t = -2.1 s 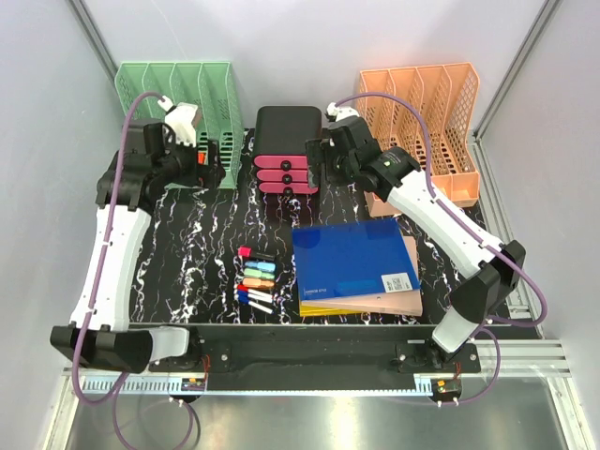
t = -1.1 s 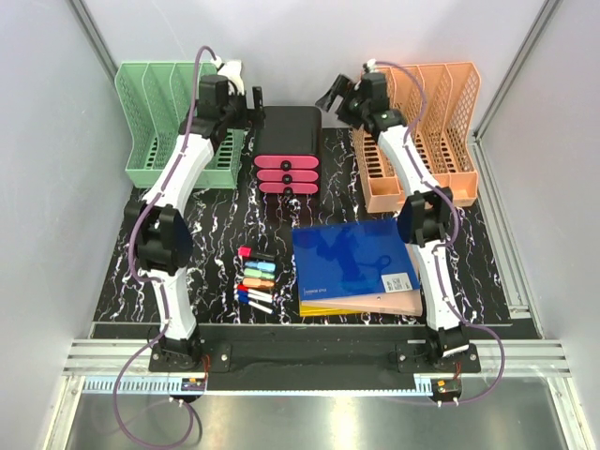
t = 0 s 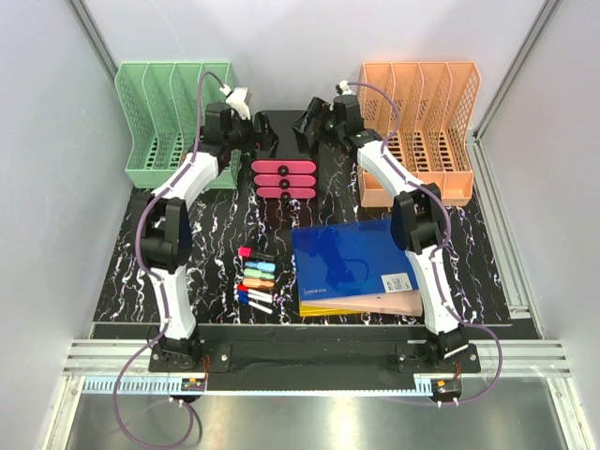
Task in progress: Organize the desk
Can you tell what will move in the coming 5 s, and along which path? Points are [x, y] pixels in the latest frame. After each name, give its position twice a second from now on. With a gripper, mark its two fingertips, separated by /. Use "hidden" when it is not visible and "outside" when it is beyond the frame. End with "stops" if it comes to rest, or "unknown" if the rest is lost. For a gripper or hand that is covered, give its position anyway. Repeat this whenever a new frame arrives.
black three-drawer cabinet: [285, 154] [280, 169] stops
pink top drawer: [284, 149] [279, 167] [279, 167] [280, 167] [282, 167] [283, 167] [283, 167] [283, 167] [283, 170] [284, 189] [285, 203]
pink middle drawer: [285, 164] [280, 182] [280, 182] [281, 182] [283, 182] [284, 182] [284, 182] [284, 182] [284, 182] hidden hidden
robot's left gripper: [253, 137]/[278, 138] [248, 155]/[273, 159] [243, 167]/[270, 172] [218, 167]/[245, 169] [212, 177]/[241, 176] [218, 176]/[247, 177] [211, 172]/[241, 175] [206, 188]/[237, 194] [204, 190]/[235, 197] [202, 193]/[233, 200] [201, 209]/[229, 225]
robot's right gripper: [294, 128]/[316, 137] [292, 146]/[315, 153] [295, 138]/[322, 144] [306, 180]/[337, 181] [272, 205]/[302, 204] [275, 195]/[301, 196] [281, 194]/[298, 195] [279, 192]/[291, 193] [281, 195]/[290, 196] [283, 223]/[291, 223] [280, 230]/[306, 230]

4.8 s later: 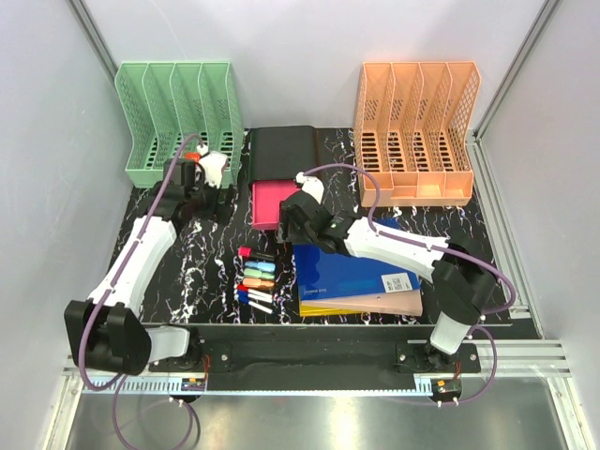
blue-capped white marker: [256, 305] [256, 305] [256, 305] [256, 305] [256, 305] [253, 301] [250, 297] [254, 275] hidden hidden hidden
robot's left gripper: [202, 200]/[232, 212] [213, 240]/[231, 269] [240, 287]/[241, 319] [251, 283]/[251, 314] [258, 283]/[259, 308] [260, 294]/[261, 304] [257, 290]/[258, 299] [260, 259]/[262, 270] [262, 232]/[264, 243] [277, 202]/[278, 212] [285, 191]/[286, 201]
robot's right gripper: [280, 232]/[301, 232] [294, 221]/[323, 222] [327, 236]/[357, 238] [344, 239]/[371, 243] [349, 238]/[375, 243] [351, 238]/[377, 243] [352, 239]/[377, 244] [352, 239]/[377, 244] [354, 241]/[379, 246] [358, 240]/[383, 245] [359, 239]/[385, 245]

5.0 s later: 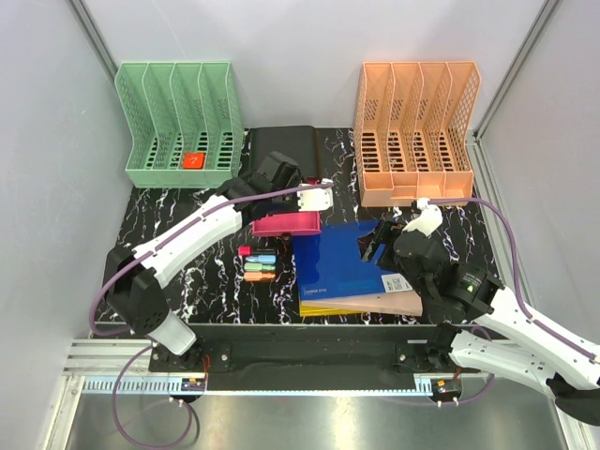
pink top drawer: [286, 207] [286, 207] [286, 207] [286, 207] [287, 206] [285, 195] [285, 181] [284, 167] stops
robot's left gripper: [285, 191]/[286, 201] [286, 184]/[289, 207] [268, 146]/[282, 174] [255, 128]/[277, 148] [258, 143]/[279, 159] [259, 144]/[279, 162] [260, 144]/[279, 163] [259, 148]/[277, 167] [255, 151]/[274, 169] [243, 149]/[263, 164] [246, 145]/[267, 160]
robot's right gripper: [359, 239]/[385, 245] [361, 238]/[387, 244] [355, 241]/[383, 246] [312, 252]/[338, 251] [282, 245]/[306, 241] [269, 231]/[293, 223] [269, 214]/[294, 205] [268, 199]/[292, 189] [273, 204]/[299, 194] [279, 209]/[304, 202] [285, 201]/[299, 197]

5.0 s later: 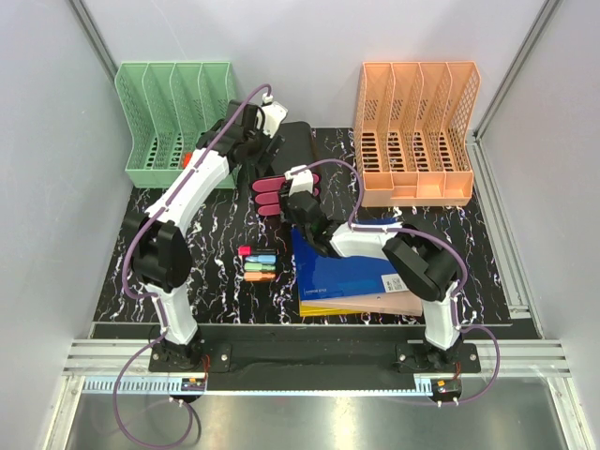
pink middle drawer: [285, 180] [285, 180] [285, 183] [288, 202] [289, 211] stops
robot's left gripper: [246, 145]/[267, 160] [245, 144]/[266, 159] [245, 144]/[265, 159] [244, 145]/[265, 160] [230, 170]/[254, 191] [236, 263]/[244, 283] [249, 261]/[255, 280] [255, 264]/[260, 282] [260, 279]/[263, 291] [265, 258]/[268, 270] [278, 214]/[282, 226]
robot's right gripper: [285, 201]/[300, 197] [286, 199]/[294, 198] [287, 202]/[294, 200] [289, 224]/[297, 222] [289, 239]/[303, 235] [309, 220]/[339, 217] [333, 233]/[362, 231] [339, 233]/[367, 232] [346, 233]/[374, 233] [348, 237]/[375, 237] [349, 238]/[376, 238]

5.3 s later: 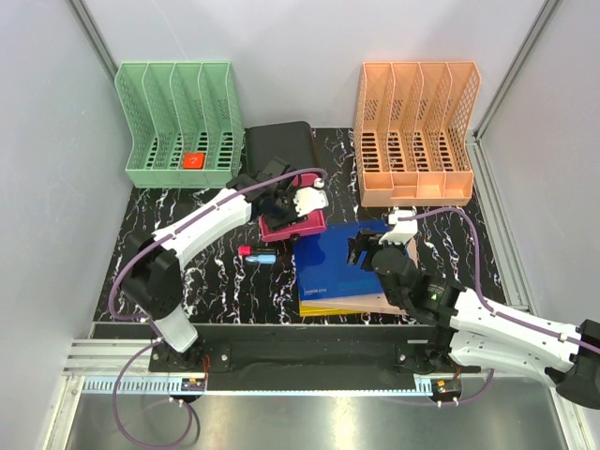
pink middle drawer: [291, 212] [291, 213] [291, 214] [291, 214] [290, 210] [286, 193] [286, 187] [285, 183] [285, 179] stops
green highlighter: hidden [286, 214] [286, 214] [286, 214] [286, 210] [282, 194] hidden hidden hidden hidden hidden
robot's left gripper: [279, 214]/[283, 226] [279, 188]/[289, 215] [249, 104]/[276, 129] [259, 131]/[282, 151] [252, 138]/[276, 157] [250, 138]/[273, 157] stops
robot's right gripper: [350, 238]/[377, 239] [350, 239]/[378, 240] [342, 244]/[369, 244] [314, 254]/[340, 249] [283, 243]/[308, 235] [279, 215]/[303, 209] [269, 203]/[293, 197] [281, 223]/[304, 217] [276, 215]/[294, 211] [286, 215]/[293, 213] [282, 214]/[295, 211]

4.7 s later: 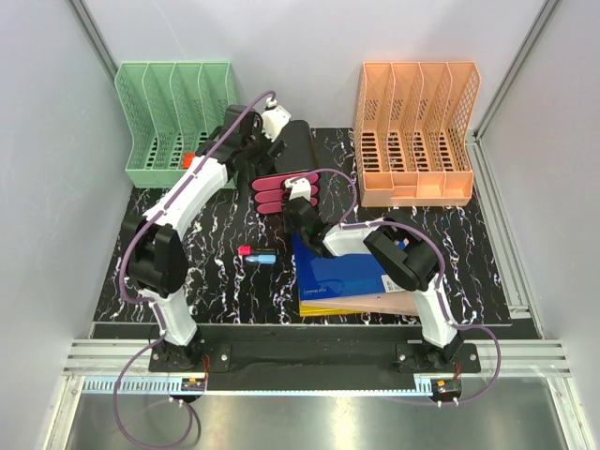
robot's left gripper: [249, 141]/[270, 159] [249, 141]/[270, 159] [249, 141]/[269, 160] [249, 141]/[269, 160] [250, 143]/[270, 161] [250, 143]/[270, 161] [250, 143]/[270, 161] [248, 141]/[269, 158] [241, 130]/[263, 145] stops
robot's right gripper: [287, 215]/[293, 213] [284, 213]/[294, 211] [289, 214]/[290, 214] [283, 210]/[291, 208] [284, 208]/[291, 207] [285, 210]/[285, 210] [284, 212]/[290, 210] [279, 204]/[289, 202] stops

